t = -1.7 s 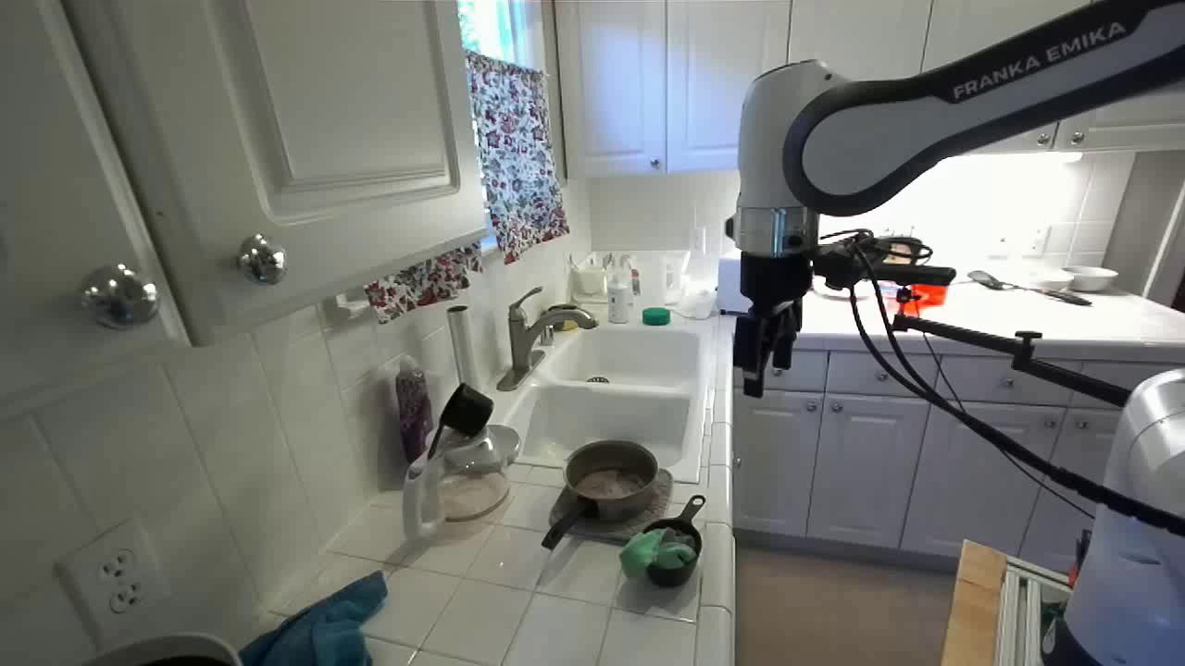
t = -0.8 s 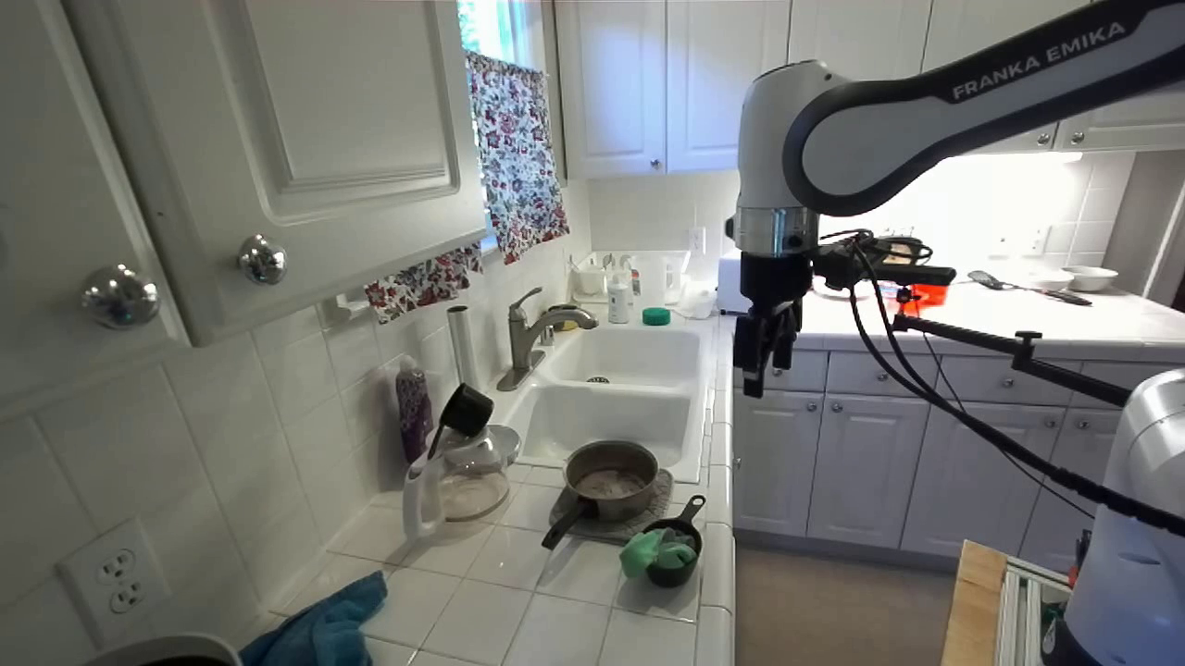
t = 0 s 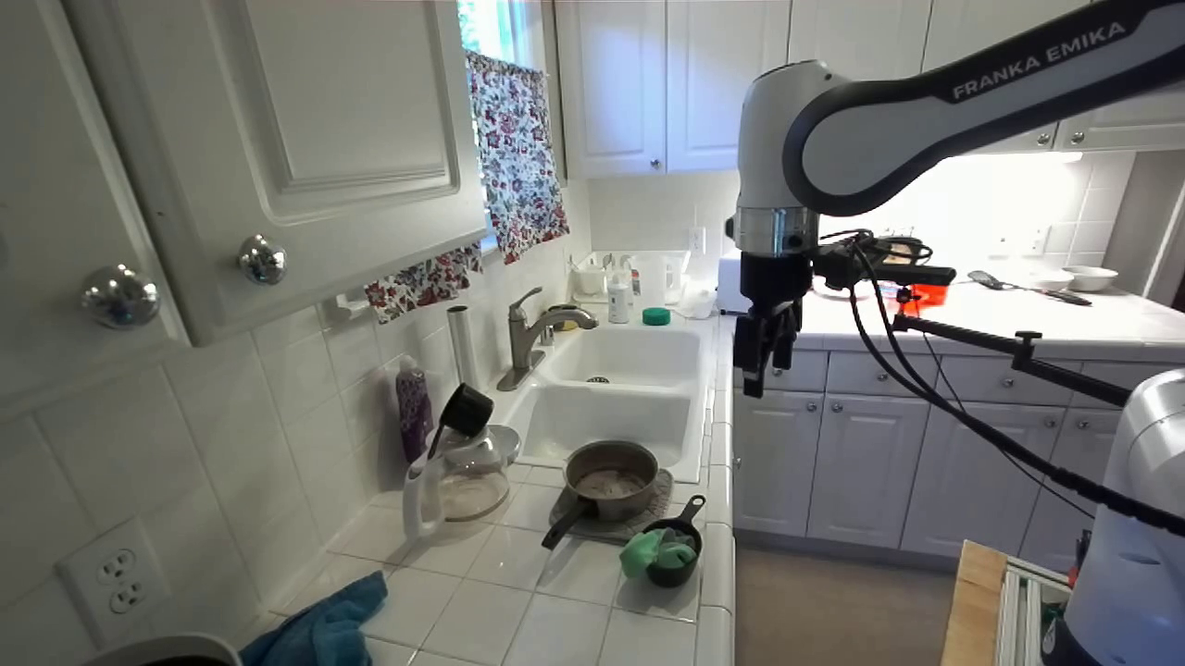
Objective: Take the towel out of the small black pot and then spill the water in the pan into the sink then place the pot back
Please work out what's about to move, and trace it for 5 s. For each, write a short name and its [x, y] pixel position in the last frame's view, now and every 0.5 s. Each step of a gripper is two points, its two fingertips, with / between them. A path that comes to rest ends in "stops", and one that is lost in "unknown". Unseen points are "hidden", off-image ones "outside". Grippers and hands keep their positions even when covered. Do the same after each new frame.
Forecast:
green and grey towel: [655, 549] [655, 549] [655, 549] [655, 549] [655, 549] [655, 549] [654, 549] [650, 543] [652, 538] [653, 535] [646, 520]
gripper: [781, 367]/[754, 393] [781, 367]/[754, 393] [781, 367]/[754, 393] [780, 367]/[753, 393] [748, 407]/[723, 438] [730, 475]/[709, 512] [710, 504]/[690, 548] [681, 523]/[666, 558] [667, 539]/[662, 549] [672, 536]/[671, 539] [663, 474]/[663, 477]

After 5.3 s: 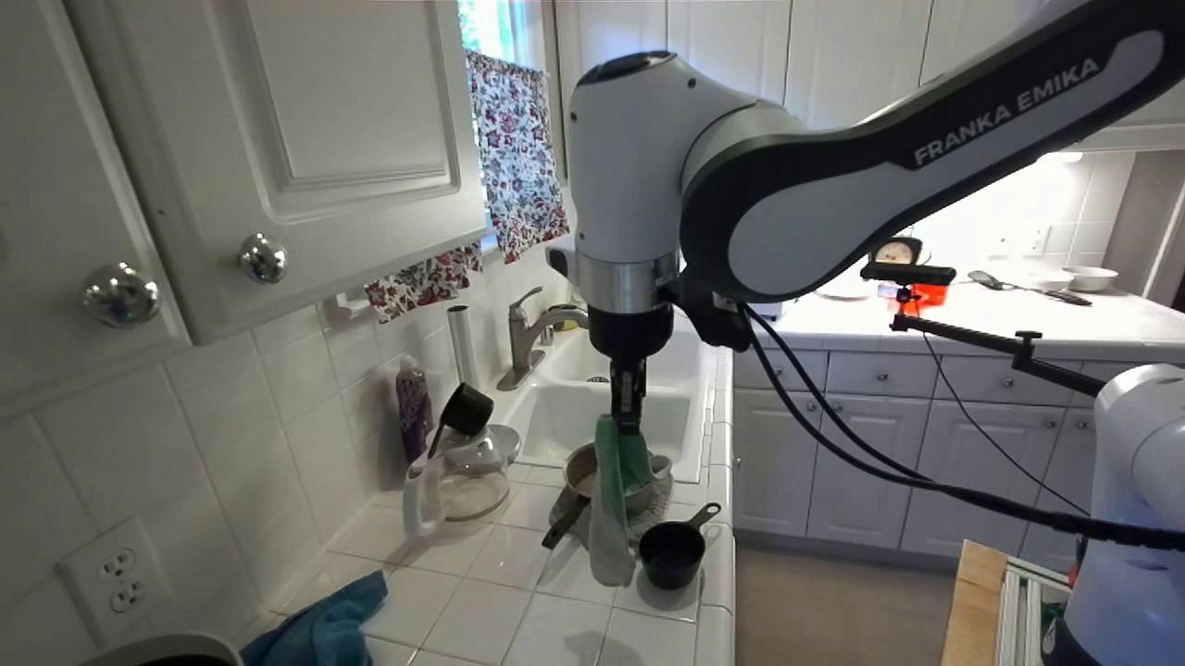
green and grey towel: [617, 496] [582, 508] [650, 601] [668, 627] [671, 637] stops
gripper: [627, 424]/[627, 427] [595, 432]/[595, 435] [659, 531]/[661, 533] [702, 562]/[709, 572] [702, 476]/[723, 502] [729, 426]/[764, 445] [740, 439]/[781, 456] [734, 472]/[777, 483] [705, 496]/[747, 504] [690, 506]/[734, 514] [694, 520]/[729, 523]

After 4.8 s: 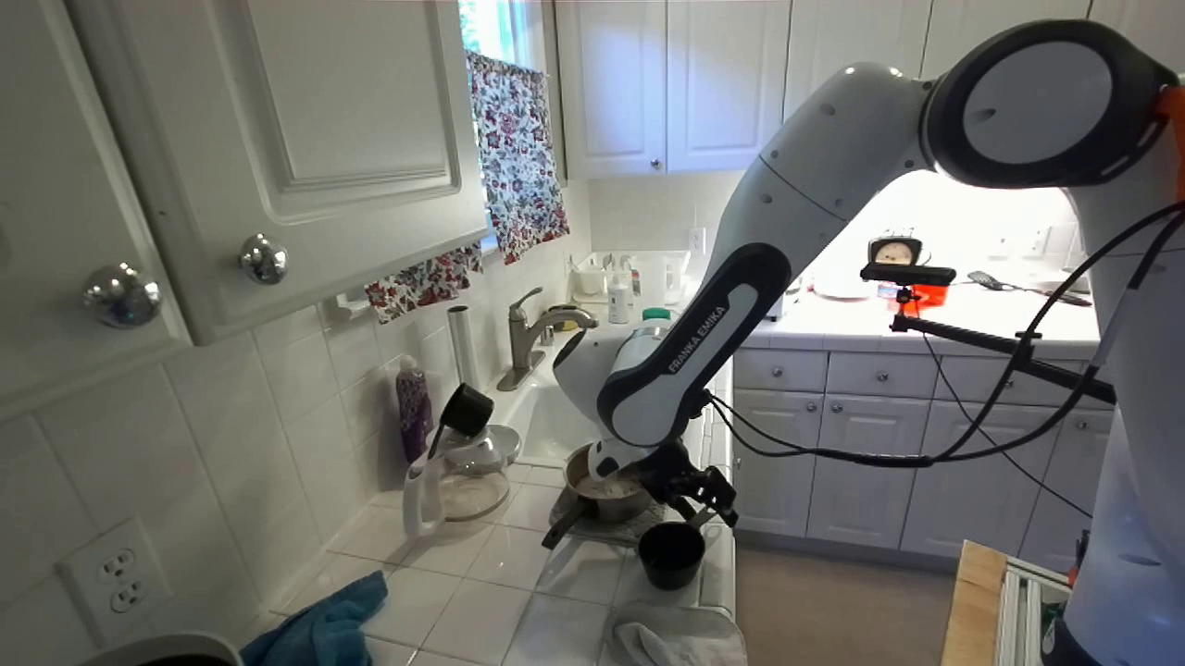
small black pot: [674, 549] [668, 548] [663, 548] [666, 547] [681, 481] [674, 450] [660, 430] [643, 427] [638, 422] [620, 418] [600, 417]
gripper: [692, 514]/[732, 519] [697, 523]/[717, 524] [699, 524]/[701, 524] [701, 526]/[704, 526] [723, 478]/[725, 479] [738, 445]/[740, 446] [696, 454]/[696, 455] [684, 456]/[684, 456] [677, 445]/[677, 445] [654, 444]/[654, 443] [634, 443]/[633, 442]

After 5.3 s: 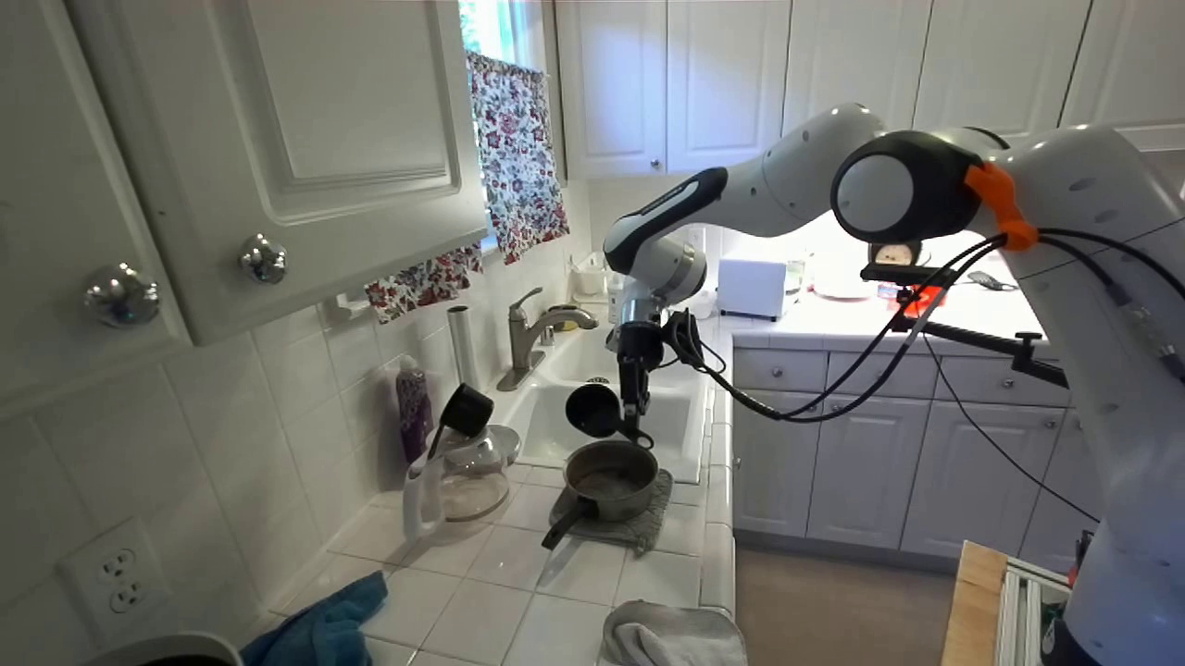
small black pot: [600, 413] [568, 428] [536, 443] [507, 462] [486, 492] [469, 510] [465, 543] [465, 565] stops
gripper: [635, 435]/[634, 434] [627, 439]/[626, 438] [565, 468]/[564, 467] [542, 489]/[541, 488] [520, 523]/[519, 522] [501, 539]/[500, 538] [501, 576]/[499, 576] [506, 598]/[505, 599] [513, 598]/[500, 603] [517, 581]/[488, 593] [525, 557]/[495, 573]

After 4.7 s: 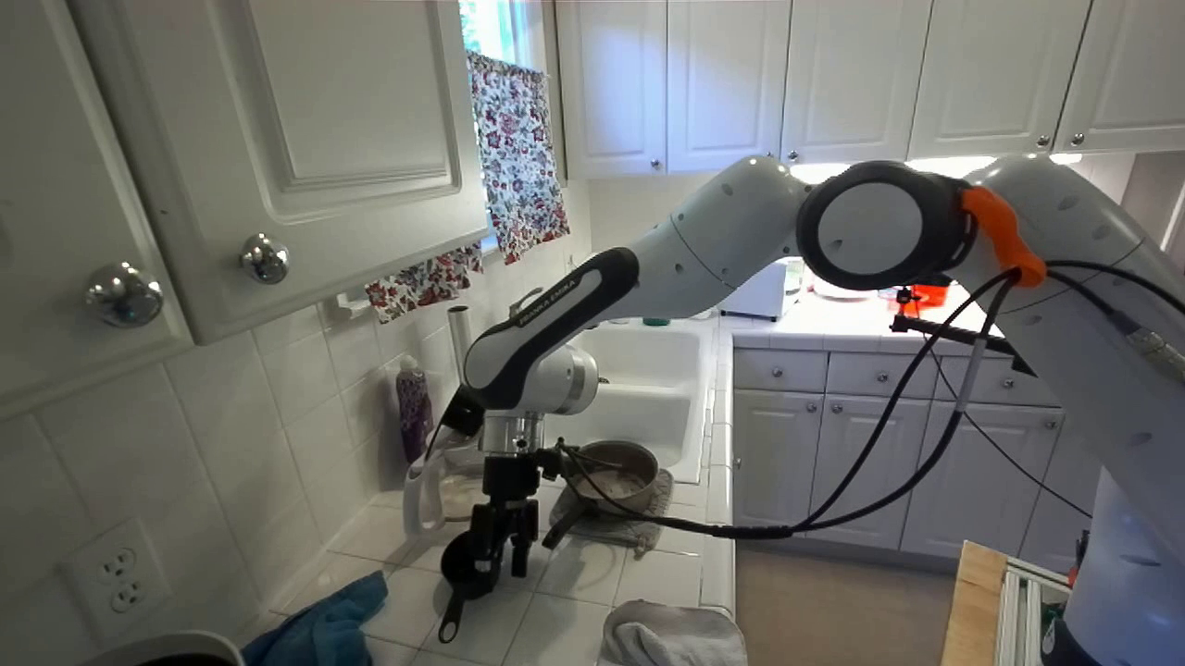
gripper: [521, 576]/[490, 591] [540, 534]/[516, 554] [587, 466]/[566, 489] [652, 456]/[636, 472] [674, 430]/[645, 439] [670, 426]/[630, 429] [674, 436]/[631, 437] [666, 458]/[633, 461] [640, 452]/[628, 454] [628, 450]/[626, 450] [642, 443]/[640, 444]

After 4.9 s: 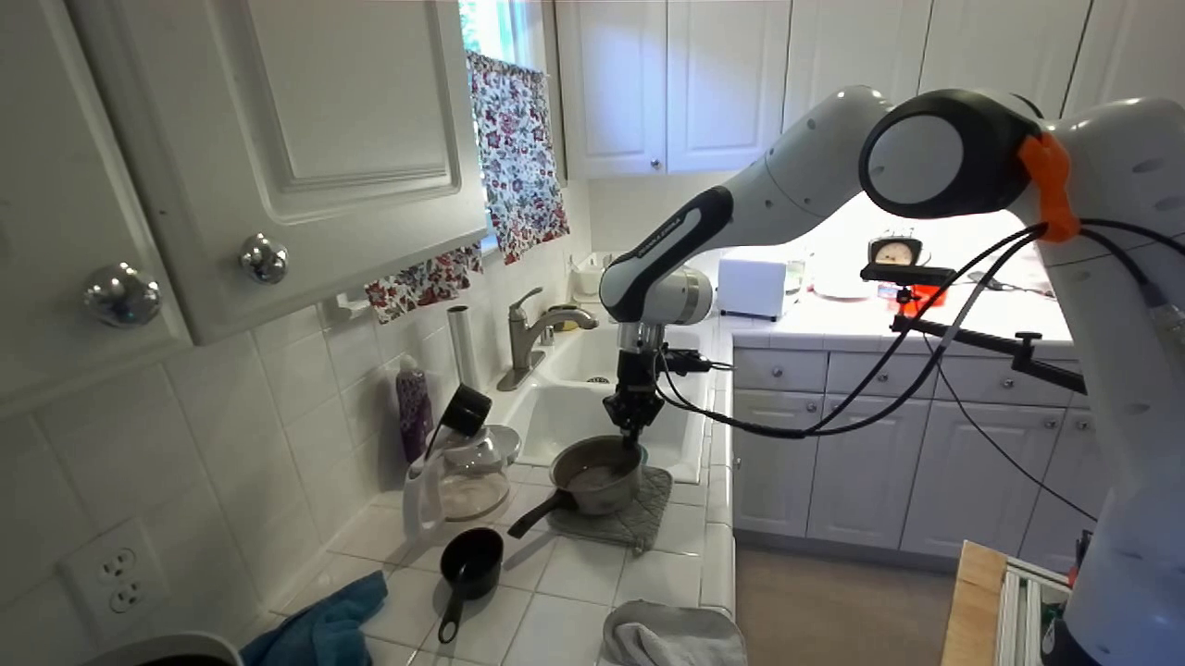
grey saucepan with black handle: [589, 479] [629, 444] [649, 411] [645, 392] [637, 376] [623, 326] [609, 295] [602, 280] [605, 277] [600, 279] [576, 274]
gripper: [633, 449]/[631, 449] [675, 421]/[673, 421] [703, 396]/[701, 396] [689, 392]/[686, 392] [688, 368]/[685, 368] [668, 323]/[666, 323] [651, 292]/[649, 291] [647, 274]/[645, 275] [649, 269]/[647, 269] [641, 265]/[639, 266] [610, 252]/[608, 253]

